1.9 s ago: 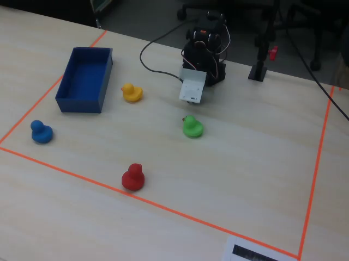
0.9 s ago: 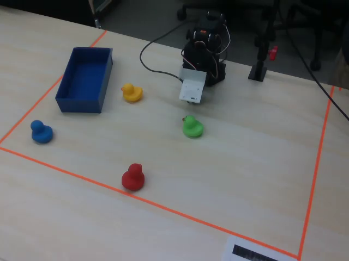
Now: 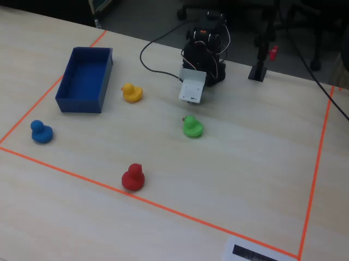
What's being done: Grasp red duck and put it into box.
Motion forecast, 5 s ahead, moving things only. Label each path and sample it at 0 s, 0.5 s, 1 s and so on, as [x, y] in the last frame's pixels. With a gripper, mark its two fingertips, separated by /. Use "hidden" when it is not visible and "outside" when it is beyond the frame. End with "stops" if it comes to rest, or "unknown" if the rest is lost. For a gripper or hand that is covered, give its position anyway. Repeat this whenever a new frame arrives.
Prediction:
gripper: [190, 104]/[191, 104] [190, 104]/[191, 104] [190, 103]/[191, 103] [188, 88]/[188, 88] [166, 107]/[167, 107] [165, 136]/[179, 138] [149, 158]/[164, 162] [127, 161]/[143, 167] [127, 167]/[145, 175] [127, 177]/[146, 185] [128, 178]/[131, 179]

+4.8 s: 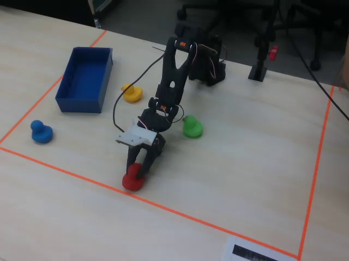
red duck: [134, 178] [134, 172] [95, 100] [67, 75] [70, 77] [81, 86] [86, 95] [86, 98] stops
gripper: [127, 178]/[132, 179] [127, 171]/[130, 173] [91, 100]/[92, 102] [53, 69]/[53, 71] [81, 76]/[80, 78] [79, 76]/[78, 79] [79, 74]/[77, 79] [75, 64]/[75, 64] [167, 82]/[167, 82] [190, 94]/[190, 94] [193, 106]/[193, 106]

